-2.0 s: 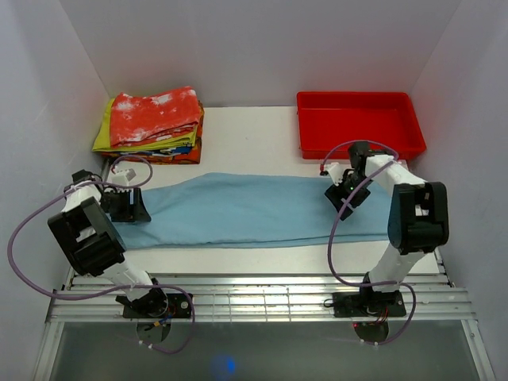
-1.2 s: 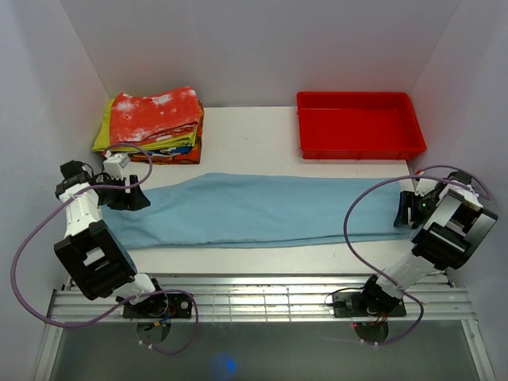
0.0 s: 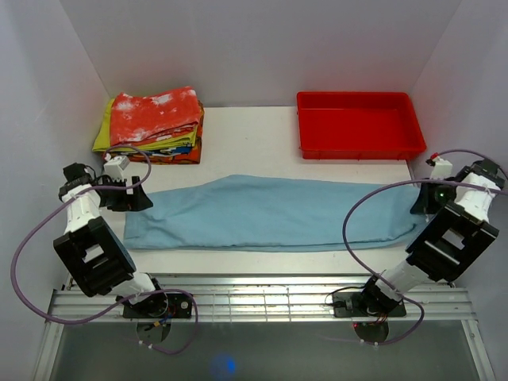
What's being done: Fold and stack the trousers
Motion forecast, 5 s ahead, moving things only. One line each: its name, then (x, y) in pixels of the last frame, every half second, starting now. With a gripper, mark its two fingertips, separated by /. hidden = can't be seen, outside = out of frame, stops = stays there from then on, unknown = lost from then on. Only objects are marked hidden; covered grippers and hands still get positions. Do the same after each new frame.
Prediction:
light blue trousers: (271, 215) (249, 215) (240, 214) (235, 215) (234, 215) (233, 215) (234, 216) (239, 219) (244, 221) (244, 221) (251, 219)
robot's left gripper: (133, 203)/(152, 204) (141, 220)/(157, 218) (142, 222)/(158, 220) (141, 223)/(158, 220) (141, 223)/(158, 220) (141, 208)/(158, 208) (164, 203)/(177, 203) (157, 204)/(172, 203) (128, 223)/(144, 217) (132, 230)/(146, 223) (136, 225)/(147, 219)
robot's right gripper: (412, 211)/(412, 211) (311, 199)/(311, 199) (273, 205)/(273, 205) (257, 216)/(257, 216) (253, 224)/(265, 218) (297, 213)/(302, 211) (307, 230)/(311, 229) (320, 249)/(322, 249) (339, 223)/(350, 218) (339, 218)/(349, 219) (337, 226)/(337, 226)

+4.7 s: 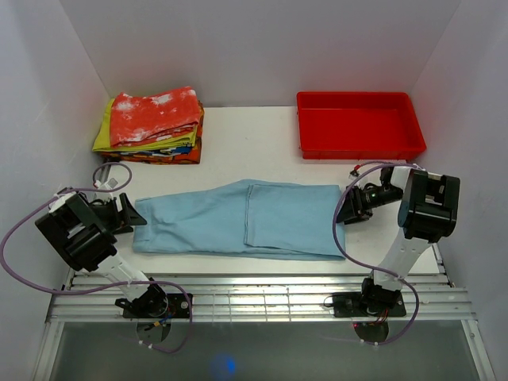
light blue trousers: (244, 221) (257, 218) (279, 206) (264, 209) (252, 211) (242, 214) (236, 214) (235, 213) (233, 212) (231, 211) (229, 210)
robot's left gripper: (133, 228)/(146, 222) (143, 225)/(153, 221) (166, 222)/(173, 218) (180, 224)/(182, 222) (183, 222)/(183, 222) (184, 220)/(184, 220) (186, 220)/(186, 220) (186, 220)/(186, 220) (180, 219)/(180, 219) stops
robot's right gripper: (335, 221)/(341, 223) (349, 213)/(349, 213) (355, 187)/(355, 187) (302, 179)/(302, 179) (252, 192)/(252, 192) (216, 204)/(217, 203) (198, 209)/(198, 209) (186, 213)/(186, 213) (187, 212)/(187, 211) (187, 205)/(187, 205) (181, 218)/(182, 218)

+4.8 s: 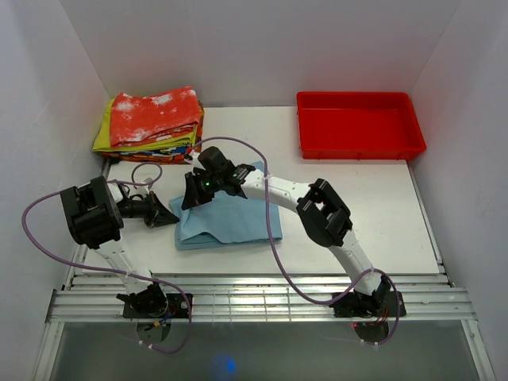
light blue trousers: (229, 210) (228, 210) (226, 211) (228, 214) (227, 215) (227, 216) (224, 210) (224, 210) (224, 210) (223, 210) (223, 201)
robot's left gripper: (179, 219)/(179, 219) (159, 217)/(163, 211) (171, 190)/(179, 189) (185, 231)/(189, 227) (179, 202)/(183, 201) (185, 200)/(188, 197) (152, 169)/(165, 166) (125, 193)/(132, 180) (134, 207)/(138, 193) (139, 211)/(142, 195) (144, 219)/(146, 200)
robot's right gripper: (183, 208)/(183, 208) (173, 222)/(187, 216) (237, 173)/(243, 164) (260, 231)/(266, 232) (247, 189)/(253, 186) (246, 181)/(253, 179) (261, 161)/(273, 152) (192, 237)/(193, 213) (202, 248)/(202, 225) (210, 247)/(209, 225) (205, 214)/(206, 213)

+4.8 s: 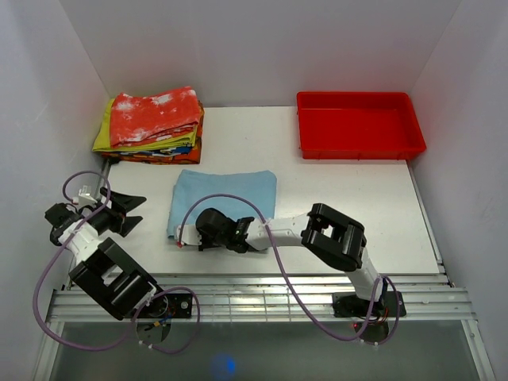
light blue trousers: (222, 209) (224, 191) (222, 194) (220, 200) (219, 207) (220, 214) (240, 194) (241, 133) (227, 89) (207, 74) (185, 77)
robot's left gripper: (141, 216)/(144, 198) (155, 218)/(160, 199) (174, 217)/(180, 197) (177, 218)/(182, 198) (182, 215)/(187, 198) (187, 208)/(188, 205) (214, 173)/(217, 173) (226, 108)/(230, 110) (217, 69)/(221, 70) (196, 50)/(200, 50) (160, 67)/(163, 66)
robot's right gripper: (208, 232)/(208, 232) (207, 207)/(207, 206) (200, 210)/(201, 208) (194, 215)/(195, 214) (189, 221)/(190, 220) (186, 233)/(195, 221) (267, 161)/(283, 150) (287, 169)/(304, 159) stops

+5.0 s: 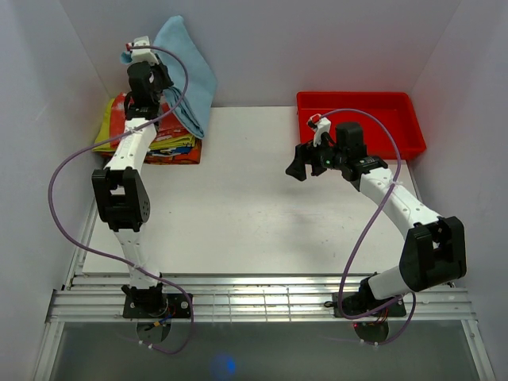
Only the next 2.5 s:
light blue trousers: (183, 78) (150, 104) (143, 110) (140, 110) (136, 111) (136, 111)
robot's left gripper: (159, 67)/(163, 66) (110, 111)/(113, 109) (103, 129)/(116, 120) (102, 145)/(123, 133) (125, 205)/(149, 206) (144, 197)/(163, 199)
robot's right gripper: (287, 170)/(303, 161) (286, 173)/(302, 164) (286, 176)/(302, 167) (294, 170)/(311, 162) (336, 177)/(357, 172) (339, 209)/(360, 202)

